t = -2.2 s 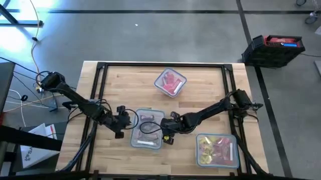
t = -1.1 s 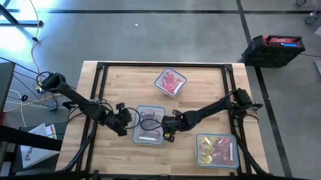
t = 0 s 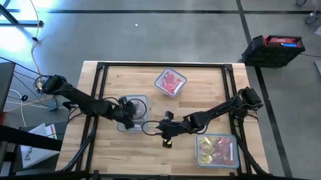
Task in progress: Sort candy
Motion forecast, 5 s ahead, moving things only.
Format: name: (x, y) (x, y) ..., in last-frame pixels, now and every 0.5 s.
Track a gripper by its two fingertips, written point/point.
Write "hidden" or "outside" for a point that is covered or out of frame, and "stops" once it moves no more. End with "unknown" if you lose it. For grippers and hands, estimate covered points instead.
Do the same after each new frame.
container of dark brown candy: (132, 113) (124, 113) (116, 112) (116, 112) (116, 112) (116, 112) (116, 112) (118, 112) (125, 112) (127, 112) (124, 111)
small container of pink candy: (170, 82) (170, 82) (170, 82) (166, 91) (163, 111) (166, 117) (166, 117) (165, 117) (161, 115) (158, 113) (157, 112)
container of yellow and red candy: (217, 150) (217, 150) (217, 150) (217, 150) (217, 150) (217, 150) (217, 150) (214, 147) (199, 131) (185, 108) (178, 90)
left gripper: (132, 115)/(131, 112) (126, 113)/(125, 111) (119, 112)/(118, 109) (128, 104)/(127, 102) (128, 106)/(127, 103) (127, 108)/(126, 106) (124, 110)/(123, 107) (123, 111)/(122, 109) (130, 113)/(130, 110) (134, 113)/(134, 110) (134, 112)/(133, 109)
right gripper: (156, 129)/(156, 127) (160, 107)/(162, 105) (165, 85)/(167, 83) (161, 93)/(163, 90) (163, 113)/(165, 110) (179, 128)/(180, 125) (191, 135)/(191, 132) (198, 139)/(198, 136) (184, 124)/(184, 121) (175, 111)/(175, 108) (174, 99)/(173, 96)

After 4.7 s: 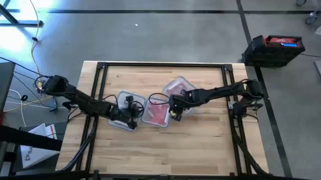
container of dark brown candy: (127, 111) (122, 111) (121, 112) (120, 112) (119, 112) (122, 112) (124, 112) (126, 114) (127, 116) stops
container of yellow and red candy: (180, 97) (176, 86) (177, 86) (183, 97) (190, 109) (192, 111) (191, 113) (190, 115) (188, 118) stops
left gripper: (135, 113)/(135, 110) (133, 111)/(132, 109) (133, 113)/(133, 110) (130, 114)/(129, 111) (126, 116)/(126, 113) (128, 115)/(128, 112) (131, 114)/(131, 111) (133, 114)/(133, 111) (135, 114)/(135, 111) (134, 112)/(134, 109) (128, 107)/(128, 105)
right gripper: (173, 107)/(172, 103) (175, 93)/(174, 91) (175, 79)/(174, 76) (178, 96)/(177, 94) (181, 113)/(179, 111) (180, 112)/(179, 109) (178, 111)/(177, 108) (175, 113)/(174, 110) (173, 115)/(172, 112) (179, 108)/(178, 106) (185, 100)/(185, 97)

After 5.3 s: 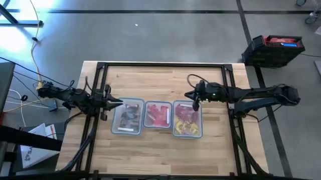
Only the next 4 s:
left gripper: (123, 104)/(123, 101) (118, 102)/(118, 100) (121, 109)/(121, 106) (123, 114)/(123, 112) stops
right gripper: (185, 96)/(185, 93) (194, 97)/(194, 95) (197, 100)/(197, 99) (199, 104)/(199, 102) stops

